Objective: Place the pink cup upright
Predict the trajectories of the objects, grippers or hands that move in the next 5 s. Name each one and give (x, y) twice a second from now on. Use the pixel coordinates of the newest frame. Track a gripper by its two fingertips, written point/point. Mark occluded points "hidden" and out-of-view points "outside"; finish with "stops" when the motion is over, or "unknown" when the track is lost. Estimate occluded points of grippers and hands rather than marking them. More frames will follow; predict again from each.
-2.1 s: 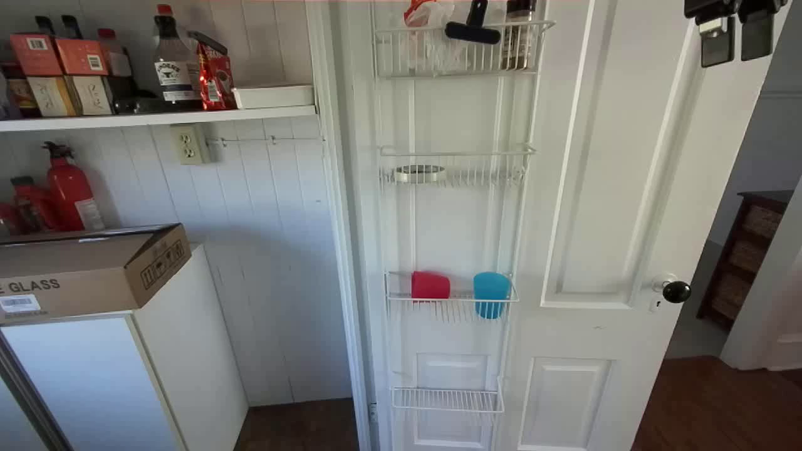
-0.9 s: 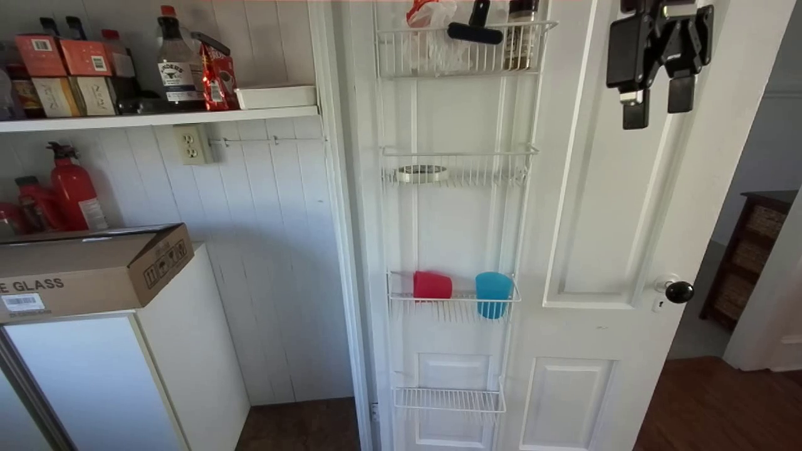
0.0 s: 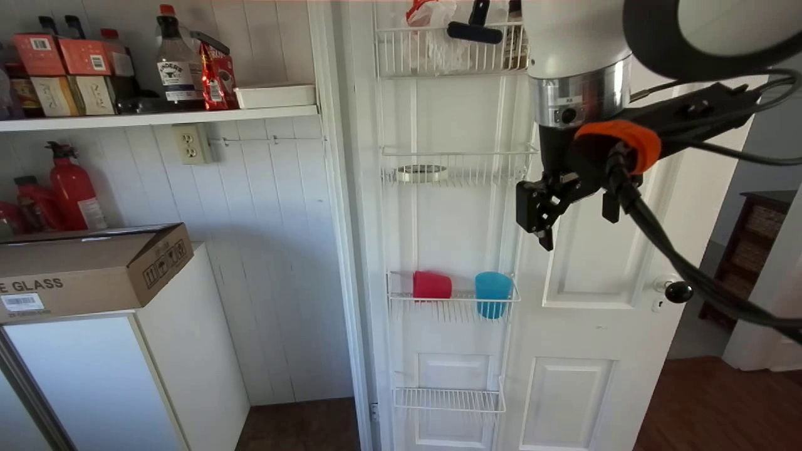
gripper: (604, 217)/(546, 242) (596, 230)/(538, 254) (584, 233)/(528, 258) (541, 259)/(489, 282) (510, 278)/(464, 297) (494, 280)/(450, 297) (493, 280)/(450, 296) (472, 280)/(432, 293) (460, 276)/(422, 287) (452, 275)/(416, 284) (448, 278)/(413, 285)

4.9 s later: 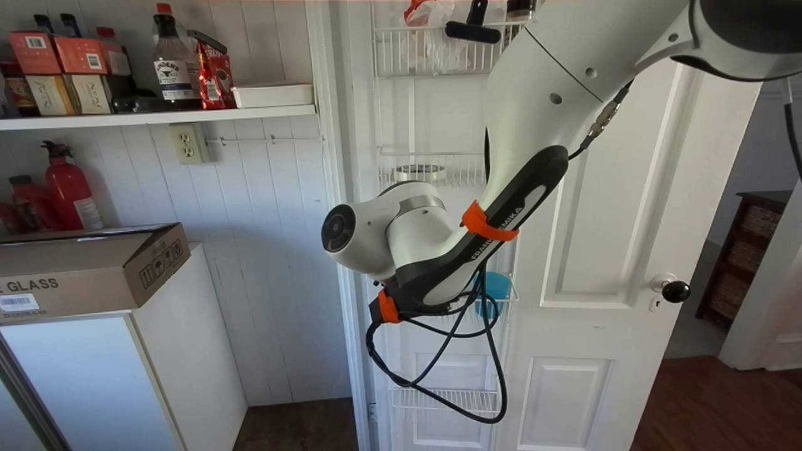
gripper: (448, 278)/(413, 286) (449, 277)/(416, 284) (449, 277)/(430, 281) (447, 276)/(445, 276) (450, 269)/(448, 269) (455, 272)/(453, 272) (455, 285)/(454, 284) (456, 286)/(455, 286) (458, 285)/(457, 284) (453, 285)/(452, 284) (446, 287)/(445, 286)

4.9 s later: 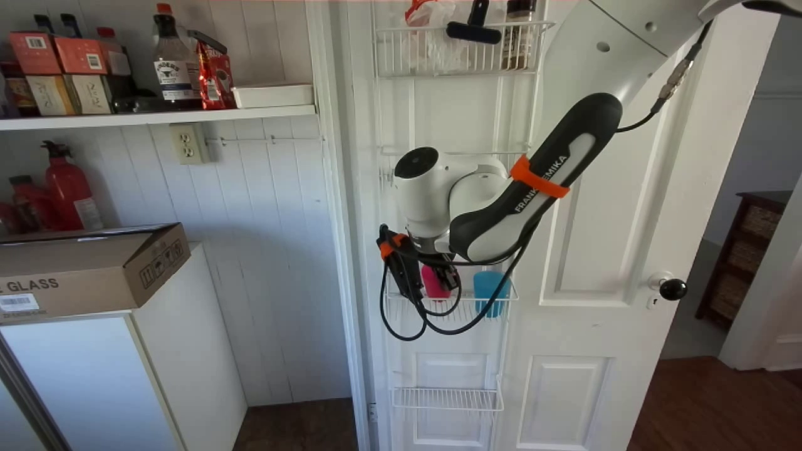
gripper: (446, 287)/(445, 286) (450, 297)/(442, 284) (447, 295)/(443, 286) (443, 292)/(443, 291) (445, 293)/(444, 291) (451, 299)/(440, 282) (456, 297)/(431, 272) (471, 294)/(435, 279) (477, 268)/(435, 263) (498, 253)/(451, 249) (522, 243)/(468, 242)

